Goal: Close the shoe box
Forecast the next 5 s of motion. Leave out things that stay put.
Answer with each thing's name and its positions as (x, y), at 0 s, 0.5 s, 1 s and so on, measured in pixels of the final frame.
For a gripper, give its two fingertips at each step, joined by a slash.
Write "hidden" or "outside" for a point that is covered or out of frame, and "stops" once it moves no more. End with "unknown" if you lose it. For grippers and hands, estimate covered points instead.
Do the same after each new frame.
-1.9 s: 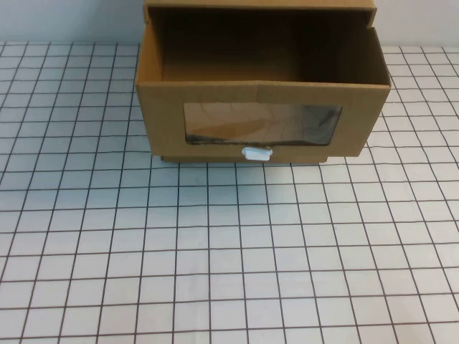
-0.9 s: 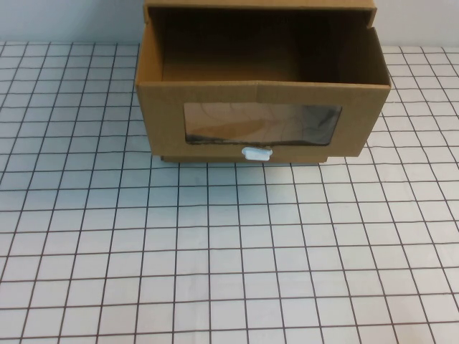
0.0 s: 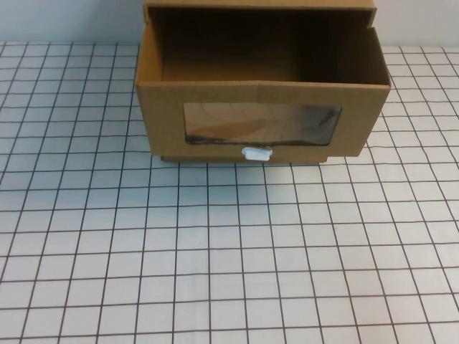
brown cardboard shoe box drawer with window: (261, 86) (261, 86) (261, 86) (261, 86) (261, 86) (261, 86) (261, 86) (262, 82) (262, 70) (261, 59) (260, 55)
robot's right gripper: outside outside outside outside outside (344, 97)/(344, 97) (254, 200)/(254, 200) (251, 170)/(251, 170) (235, 121)/(235, 121) (237, 107)/(237, 107) (236, 126)/(236, 126)

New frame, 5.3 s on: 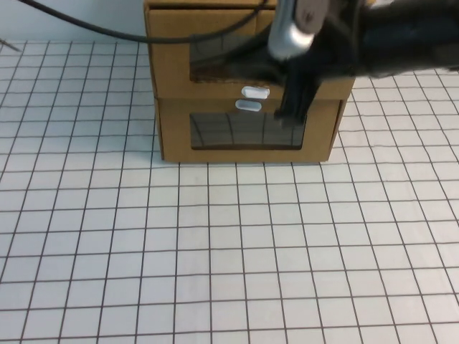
robot's left gripper: outside outside (174, 204)/(174, 204) (86, 248)/(86, 248) (78, 242)/(78, 242) (65, 251)/(65, 251) outside outside stops
robot's right gripper: (247, 67)/(247, 67) outside outside outside outside (430, 335)/(430, 335) outside outside outside outside outside

